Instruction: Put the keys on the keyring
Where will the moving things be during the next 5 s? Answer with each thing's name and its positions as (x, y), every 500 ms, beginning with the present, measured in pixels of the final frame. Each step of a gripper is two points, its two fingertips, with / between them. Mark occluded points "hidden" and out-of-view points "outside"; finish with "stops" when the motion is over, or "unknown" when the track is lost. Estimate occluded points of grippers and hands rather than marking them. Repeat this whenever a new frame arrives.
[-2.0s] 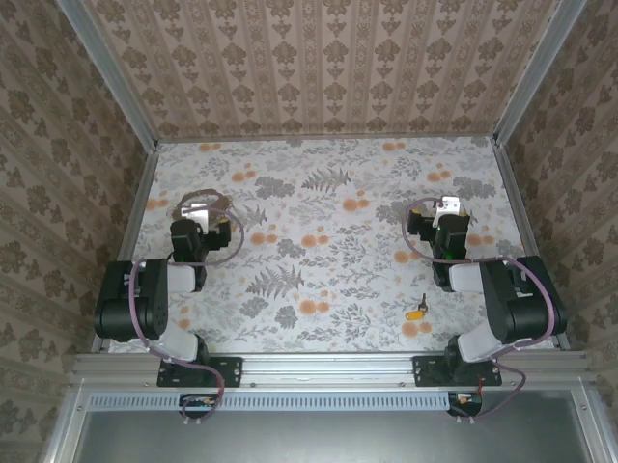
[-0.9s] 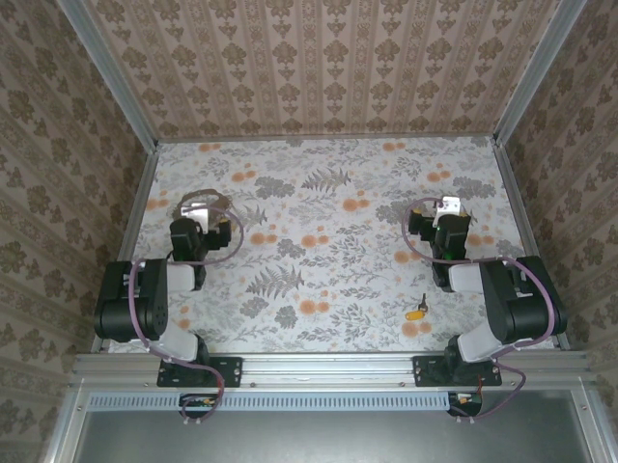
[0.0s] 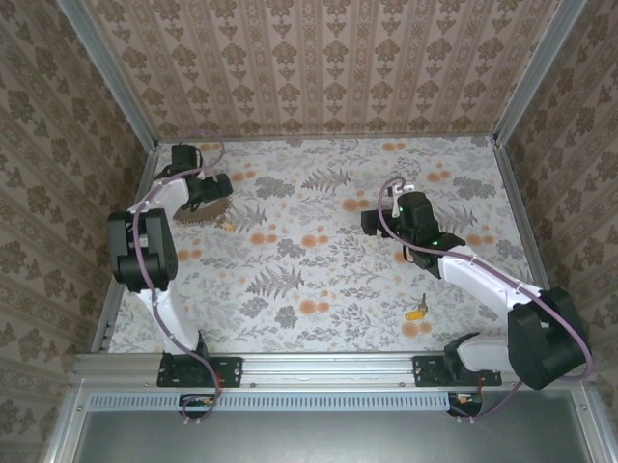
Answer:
metal ring plate with keyrings: (203, 207) (205, 207) (221, 221) (267, 242) (279, 247) stops
key with yellow tag: (418, 310) (418, 310) (418, 310) (418, 310) (418, 310) (418, 310) (416, 310) (413, 309) (394, 298) (321, 255) (315, 251)
robot's left gripper: (196, 199)/(225, 190) (208, 206)/(235, 197) (231, 219)/(260, 213) (287, 241)/(314, 235) (286, 235)/(314, 234) (276, 214)/(301, 214) (270, 214)/(295, 213) (264, 222)/(286, 220) (259, 240)/(283, 237) (264, 242)/(288, 240) (266, 239)/(274, 239)
robot's right gripper: (369, 213)/(402, 209) (369, 204)/(403, 199) (378, 199)/(413, 195) (384, 223)/(415, 225) (404, 262)/(431, 275) (408, 295)/(430, 308) (403, 299)/(425, 311) (395, 299)/(419, 307) (389, 296)/(414, 303) (354, 266)/(373, 275) (344, 254)/(368, 255)

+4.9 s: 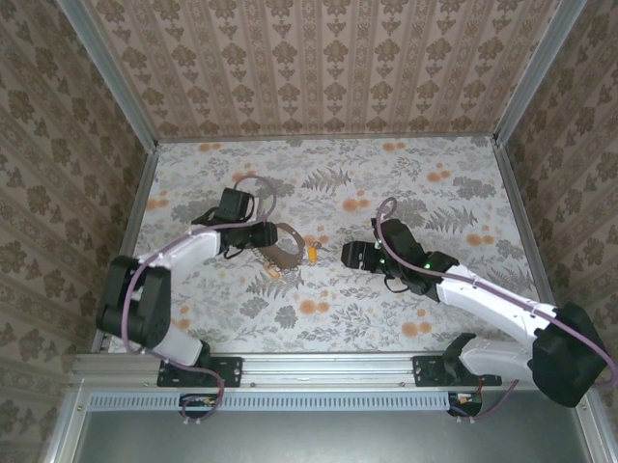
metal ring plate with keyrings: (279, 247) (281, 253) (284, 260) (283, 260) (284, 261) (297, 265) (311, 268) (321, 272) (320, 277) (319, 282) (318, 287)
robot's left gripper: (259, 237)/(273, 236) (281, 257)/(285, 257) (290, 274)/(301, 275) (298, 274)/(305, 279) (299, 274)/(305, 280) (300, 278)/(300, 278) (305, 262)/(305, 263) (312, 257)/(312, 258) (315, 260)/(315, 261) (316, 269)/(316, 269) (318, 276)/(318, 276)
robot's right gripper: (346, 252)/(370, 254) (347, 253)/(372, 250) (359, 243)/(384, 243) (365, 262)/(392, 261) (366, 260)/(394, 260) (368, 259)/(396, 259) (362, 253)/(382, 246) (341, 269)/(345, 259) (327, 271)/(327, 266) (321, 278)/(321, 277) (318, 283)/(318, 282)

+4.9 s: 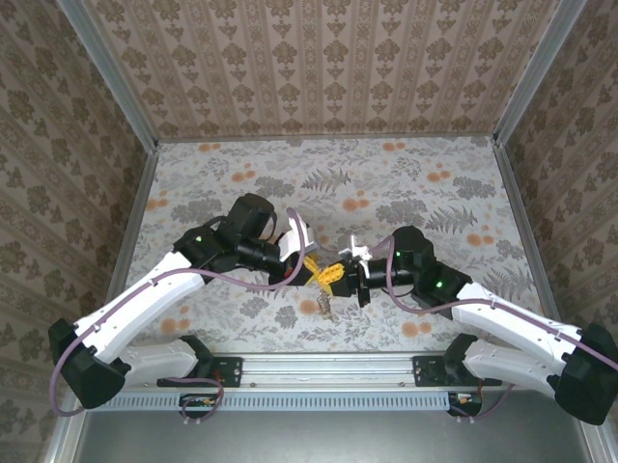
robot's left gripper: (318, 275)/(318, 276) (317, 279)/(317, 279) (314, 281)/(314, 282) (314, 281)/(314, 281) (313, 280)/(313, 281) (312, 283)/(312, 283) (313, 285)/(313, 285) (309, 272)/(312, 291) (299, 263)/(305, 283) (308, 266)/(311, 274) (309, 267)/(311, 278)
robot's right gripper: (318, 283)/(318, 282) (319, 287)/(320, 280) (322, 286)/(323, 274) (321, 286)/(322, 275) (319, 288)/(320, 279) (318, 285)/(318, 284) (316, 285)/(316, 283) (316, 286)/(316, 285) (317, 277)/(317, 276) (319, 273)/(319, 273) (322, 264)/(322, 263)

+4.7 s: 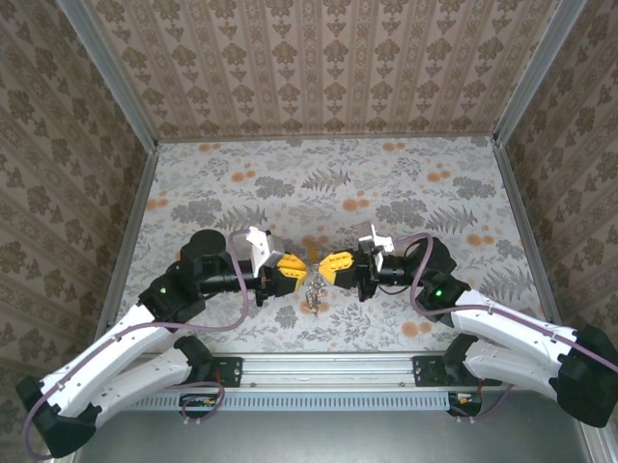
metal ring plate with keyrings: (315, 286) (315, 286) (315, 286) (316, 286) (317, 288) (308, 281) (267, 260) (264, 261) stops
robot's left gripper: (304, 267)/(306, 275) (311, 267)/(312, 279) (316, 265)/(317, 273) (316, 268)/(316, 269) (311, 273)/(311, 273) (308, 268)/(308, 268) (263, 245)/(263, 246) (259, 245)/(260, 246) (254, 245)/(254, 245) stops
robot's right gripper: (320, 268)/(320, 267) (321, 264)/(321, 263) (321, 265)/(321, 264) (321, 267)/(321, 266) (340, 284)/(347, 258) (335, 268)/(350, 245) (321, 231)/(339, 222) (309, 248)/(319, 240) (310, 250)/(318, 245) (306, 248)/(316, 242) (307, 245)/(314, 241)

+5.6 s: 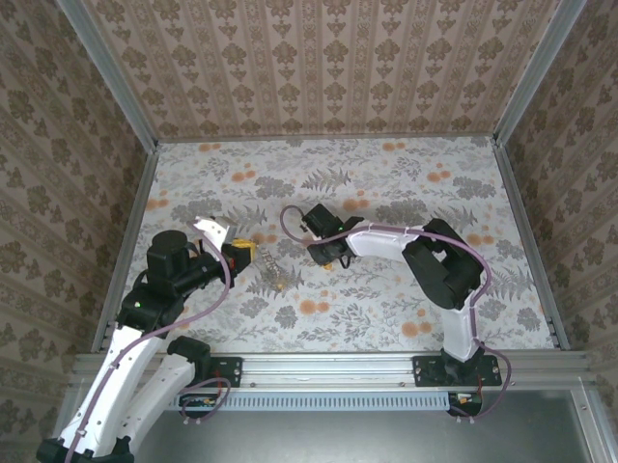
metal ring plate with keyrings: (267, 265) (265, 259) (261, 258) (271, 267) (279, 274) (293, 286) (303, 293) (305, 294) stops
key with yellow tag: (327, 261) (327, 264) (334, 268) hidden (326, 269) (324, 271) (321, 275) (316, 277) (312, 274) stops
robot's left gripper: (253, 245)/(253, 245) (254, 244)/(254, 244) (255, 245)/(256, 245) (261, 249)/(261, 250) (270, 255)/(270, 255) (289, 272)/(289, 272) (299, 278)/(299, 278) (303, 278)/(303, 278) stops
robot's right gripper: (318, 254)/(326, 249) (322, 255)/(327, 251) (330, 260)/(335, 256) (334, 257)/(335, 257) (327, 263)/(328, 262) (322, 267)/(322, 267) (319, 272)/(319, 271) (315, 277)/(315, 276) (312, 270)/(312, 269) stops

